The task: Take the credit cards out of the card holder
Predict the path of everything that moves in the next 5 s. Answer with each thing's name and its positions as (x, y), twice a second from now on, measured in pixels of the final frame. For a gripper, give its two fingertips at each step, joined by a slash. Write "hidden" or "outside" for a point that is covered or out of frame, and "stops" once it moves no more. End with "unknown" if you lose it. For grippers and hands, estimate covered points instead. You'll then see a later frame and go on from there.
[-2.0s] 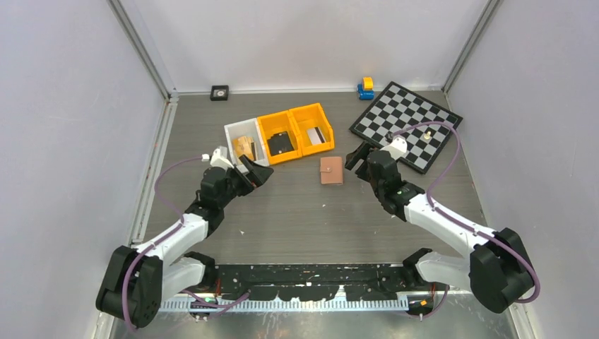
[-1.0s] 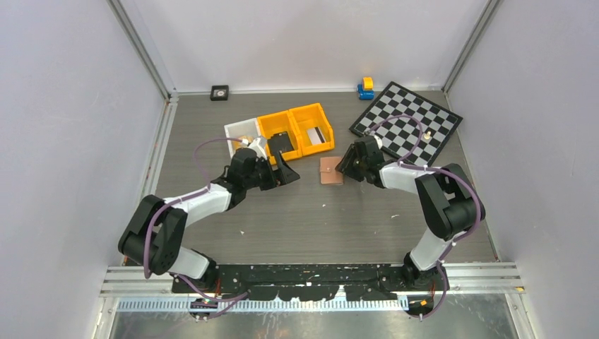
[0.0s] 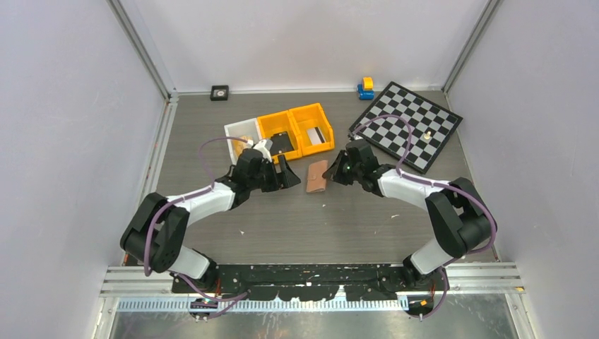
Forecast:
brown leather card holder: (317, 176) (321, 185) (327, 188) (328, 189) (327, 188) (325, 187) (324, 189) stops
robot's left gripper: (283, 183)/(300, 180) (285, 181)/(303, 179) (286, 183)/(304, 182) (288, 184)/(307, 183) (292, 188)/(311, 188) (296, 186)/(314, 187) (301, 187)/(321, 193) (309, 187)/(320, 191) (295, 187)/(299, 188) (296, 186)/(311, 189) (311, 192)/(311, 192)
robot's right gripper: (325, 176)/(325, 176) (329, 181)/(338, 182) (334, 175)/(352, 181) (332, 176)/(346, 182) (333, 183)/(340, 186) (335, 178)/(335, 179) (332, 182)/(333, 183) stops

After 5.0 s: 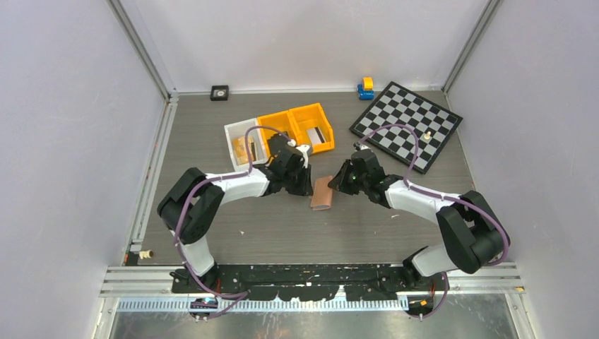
brown leather card holder: (322, 192) (316, 192) (317, 191) (318, 190) (315, 189) (310, 188) stops
robot's left gripper: (311, 192)/(313, 192) (304, 184)/(304, 184) (302, 180)/(302, 180) (304, 179)/(304, 179) (291, 182)/(291, 182) (283, 179)/(283, 179) (279, 186)/(291, 183) (279, 188)/(291, 184) (265, 182)/(286, 175) (269, 191)/(289, 185) (274, 194)/(293, 188)
robot's right gripper: (330, 185)/(332, 186) (325, 177)/(344, 184) (323, 177)/(341, 183) (323, 177)/(339, 183) (324, 182)/(338, 187) (312, 189)/(318, 189) (300, 193)/(302, 193) (299, 192)/(301, 192) (311, 188)/(312, 188) (321, 185)/(321, 185) (326, 181)/(329, 183)

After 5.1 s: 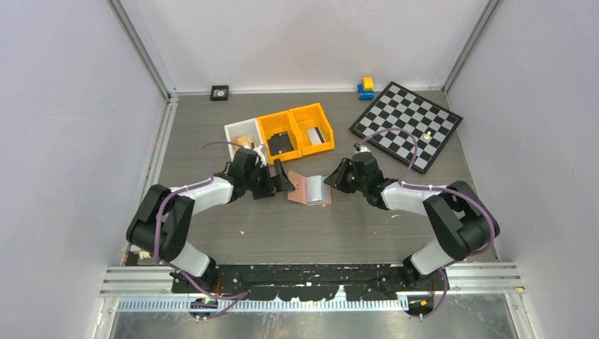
brown leather card holder: (310, 188) (310, 189) (304, 191) (299, 187) (293, 172) (292, 168) (292, 168) (295, 170) (299, 180) (299, 187) (301, 187)
robot's left gripper: (275, 194)/(294, 188) (291, 190)/(306, 185) (301, 191)/(304, 189) (295, 186)/(297, 186) (292, 172)/(293, 171) (293, 166)/(293, 165) (293, 167)/(294, 166) (296, 171)/(296, 170) (299, 185)/(309, 178) (297, 189)/(310, 181) (297, 190)/(309, 182)
robot's right gripper: (326, 181)/(329, 182) (324, 184)/(333, 188) (317, 184)/(325, 188) (318, 175)/(332, 183) (316, 173)/(327, 180) (313, 174)/(320, 180) (307, 177)/(314, 182) (305, 180)/(312, 183) (307, 184)/(309, 184) (310, 190)/(312, 190) (312, 191)/(314, 191)

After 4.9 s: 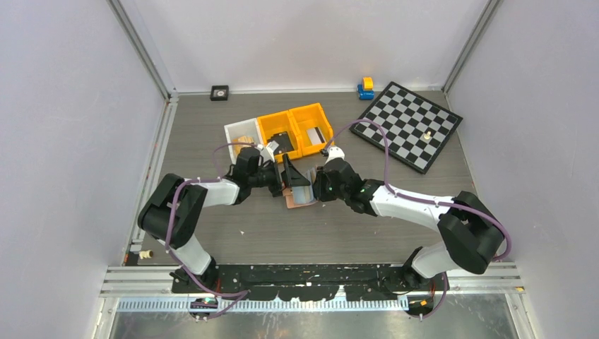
brown leather card holder: (300, 188) (302, 184) (303, 181) (303, 179) (302, 180) (303, 180) (303, 179) (304, 178) (308, 176) (307, 183) (305, 184)
robot's left gripper: (297, 191)/(310, 183) (297, 190)/(309, 182) (294, 184)/(306, 177) (292, 191)/(303, 184) (295, 187)/(298, 185) (294, 183)/(295, 182) (294, 183)/(295, 183) (295, 182)/(296, 181) (282, 179)/(291, 174) (292, 179)/(296, 177) (301, 184)/(303, 182)
robot's right gripper: (312, 191)/(314, 191) (310, 190)/(312, 189) (312, 185)/(314, 186) (308, 183)/(310, 184) (308, 181)/(311, 183) (311, 173)/(320, 180) (309, 173)/(314, 179) (311, 179)/(312, 180) (318, 175)/(319, 175) (319, 184)/(320, 184) (316, 184)/(318, 184)

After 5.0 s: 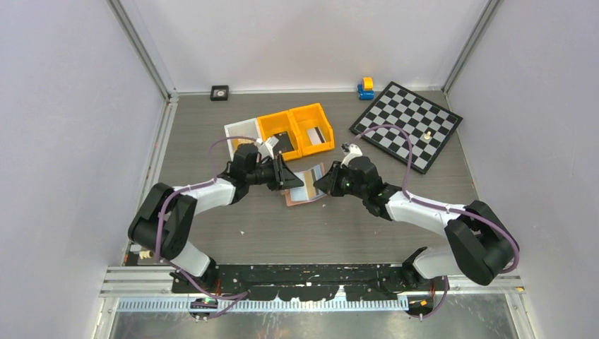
robot's right gripper: (316, 184)/(318, 184) (313, 182)/(315, 182) (312, 178)/(313, 178) (312, 177)/(314, 178) (317, 175)/(318, 176) (316, 176)/(317, 177) (314, 175)/(315, 176) (313, 172)/(313, 173) (308, 177)/(311, 178) (315, 176)/(316, 176) (316, 173)/(317, 174)

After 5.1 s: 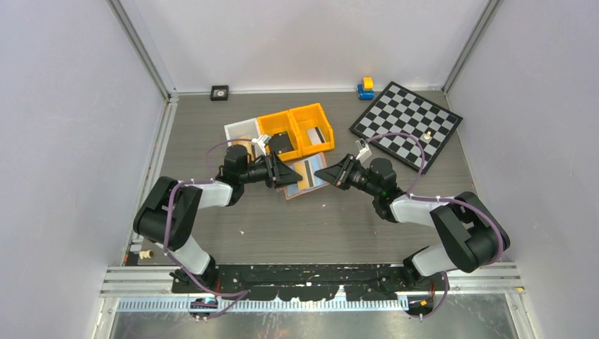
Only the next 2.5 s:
brown leather card holder: (305, 176) (311, 174) (321, 173) (334, 173) stops
gold credit card with black stripe: (303, 175) (300, 173) (288, 166) (271, 156) (254, 150) (246, 147)
robot's left gripper: (300, 180)/(302, 177) (298, 176)/(299, 176) (290, 176)/(290, 176) (269, 159)/(269, 159) (254, 146)/(255, 146) (247, 148)/(247, 148)
robot's right gripper: (315, 173)/(316, 174) (319, 172)/(320, 173) (339, 171)/(340, 172) (344, 172)/(346, 173) stops

